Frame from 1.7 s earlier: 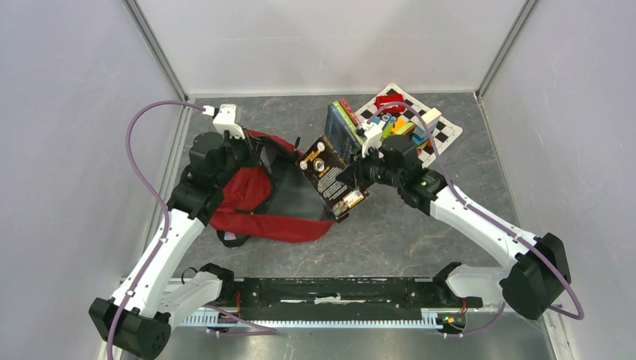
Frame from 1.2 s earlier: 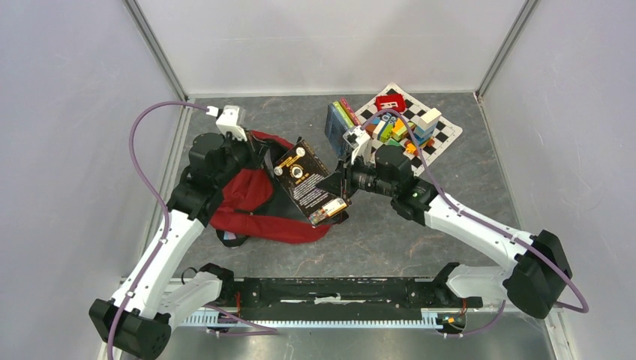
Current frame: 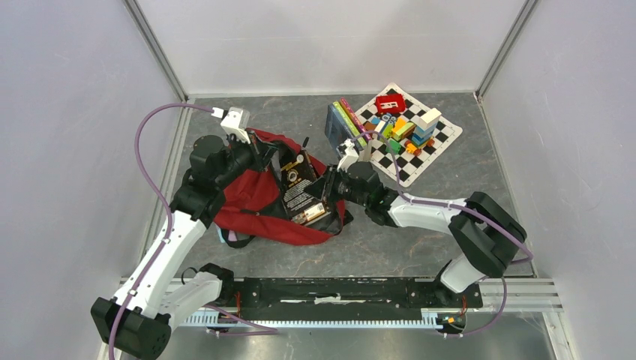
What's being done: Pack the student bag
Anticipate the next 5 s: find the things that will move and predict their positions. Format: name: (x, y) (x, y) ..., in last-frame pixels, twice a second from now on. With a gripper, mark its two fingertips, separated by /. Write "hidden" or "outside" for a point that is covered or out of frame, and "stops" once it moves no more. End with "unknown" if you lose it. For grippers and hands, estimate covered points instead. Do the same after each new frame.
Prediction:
black book: (303, 188) (299, 187) (294, 186) (281, 182) (273, 181) stops
robot's left gripper: (278, 145)/(278, 145) (282, 144)/(282, 144) (281, 146)/(281, 146) (279, 144)/(279, 144) (280, 145)/(280, 145) (280, 144)/(280, 144) (268, 138)/(268, 138) (269, 135)/(269, 135) (268, 138)/(268, 138) stops
robot's right gripper: (306, 188)/(308, 188) (296, 182)/(298, 183) (298, 184)/(299, 185) (280, 180)/(282, 181) (273, 177)/(275, 178) (279, 183)/(294, 182) (293, 162)/(311, 154) (323, 137)/(344, 125) (343, 145)/(359, 136) (345, 147)/(357, 140) (344, 148)/(352, 143)

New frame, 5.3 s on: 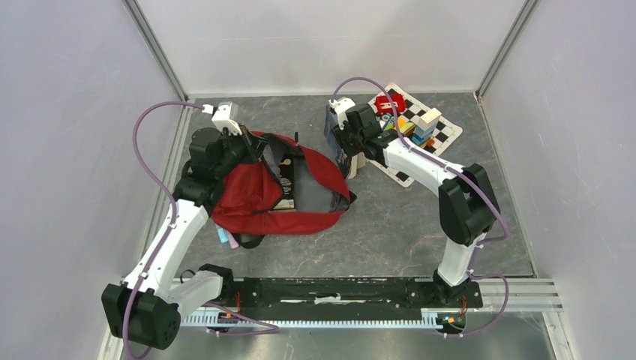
blue book: (340, 139) (338, 139) (337, 156) (336, 174) (335, 191) (325, 197) (308, 193) (291, 177) (293, 170) (287, 161) (278, 164)
robot's right gripper: (341, 148)/(349, 143) (337, 143)/(343, 139) (338, 141)/(340, 139) (345, 133)/(348, 131) (340, 189)/(343, 187) (327, 195)/(329, 194) (303, 187)/(305, 187) (296, 177)/(298, 177) (306, 166)/(308, 166) (292, 160)/(294, 161) (281, 174)/(283, 174)

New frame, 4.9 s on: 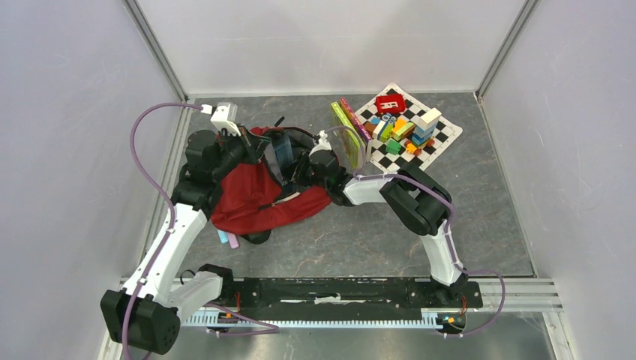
robot's right gripper: (282, 173)/(284, 173) (273, 177)/(284, 176) (286, 179)/(295, 177) (289, 187)/(294, 185) (273, 188)/(273, 188) (285, 186)/(292, 183) (341, 156)/(352, 150) (347, 139)/(359, 132) (346, 139)/(358, 131) (346, 143)/(356, 136) (345, 143)/(350, 140)

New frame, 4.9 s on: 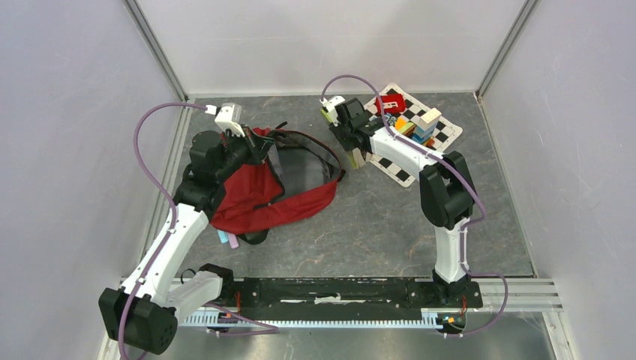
green book: (344, 136) (341, 133) (331, 143) (325, 154) (318, 161) (302, 162) (288, 154) (279, 155) (273, 167) (266, 169) (267, 173)
robot's left gripper: (274, 139)/(274, 139) (273, 139)/(273, 139) (275, 142)/(275, 142) (274, 144)/(274, 144) (264, 142)/(264, 142) (256, 149)/(256, 149) stops
robot's right gripper: (346, 143)/(350, 140) (346, 139)/(351, 137) (340, 150)/(345, 148) (334, 163)/(339, 162) (324, 178)/(328, 176) (309, 180)/(313, 179) (289, 162)/(293, 163) (275, 165)/(278, 167) (278, 182)/(282, 183) (262, 183)/(266, 182) (272, 183)/(281, 179)

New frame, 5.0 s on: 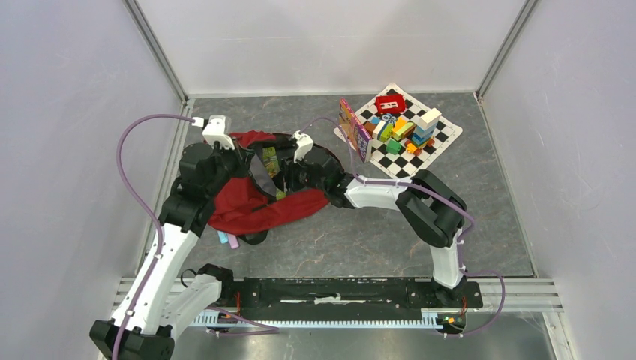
orange and purple Roald Dahl book: (355, 130) (355, 130) (355, 130) (355, 130) (355, 130) (355, 130) (355, 130) (355, 130) (355, 130) (352, 129) (341, 117)
robot's left gripper: (253, 151)/(253, 151) (254, 146)/(254, 146) (249, 140)/(249, 140) (240, 144)/(240, 144) stops
robot's right gripper: (271, 182)/(280, 178) (274, 188)/(285, 183) (264, 191)/(271, 187) (294, 159)/(310, 149) (341, 132)/(362, 123) (357, 116)/(377, 109) (352, 125)/(367, 120) (350, 127)/(360, 122) (353, 128)/(362, 124) (355, 129)/(356, 128) (350, 113)/(351, 112)

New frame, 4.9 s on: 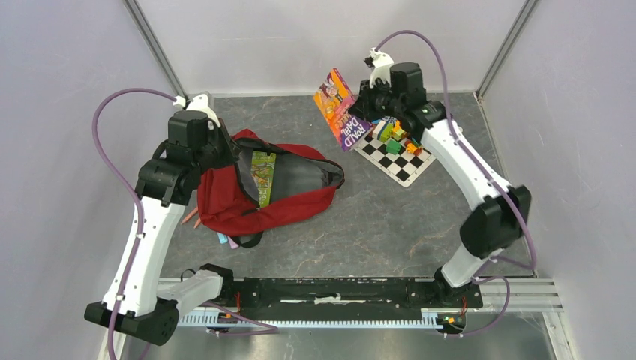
orange and purple Roald Dahl book: (344, 109) (319, 182) (297, 179) (279, 188) (265, 195) (254, 177) stops
robot's left gripper: (239, 148)/(239, 148) (243, 146)/(243, 146) (244, 145)/(244, 145) (246, 144)/(246, 144) (250, 142)/(250, 142) (256, 139)/(256, 139) (256, 136)/(256, 136) (256, 138)/(256, 138) (255, 139)/(255, 139) (254, 140)/(254, 140) (249, 141)/(249, 141)
robot's right gripper: (351, 110)/(352, 109) (330, 176)/(330, 175) (299, 169)/(300, 169) (285, 183)/(286, 183) (271, 186)/(272, 186) (261, 169)/(261, 169) (261, 170)/(262, 170) (256, 169)/(267, 170) (272, 158)/(289, 151) (299, 150)/(315, 136) (308, 176)/(314, 167)

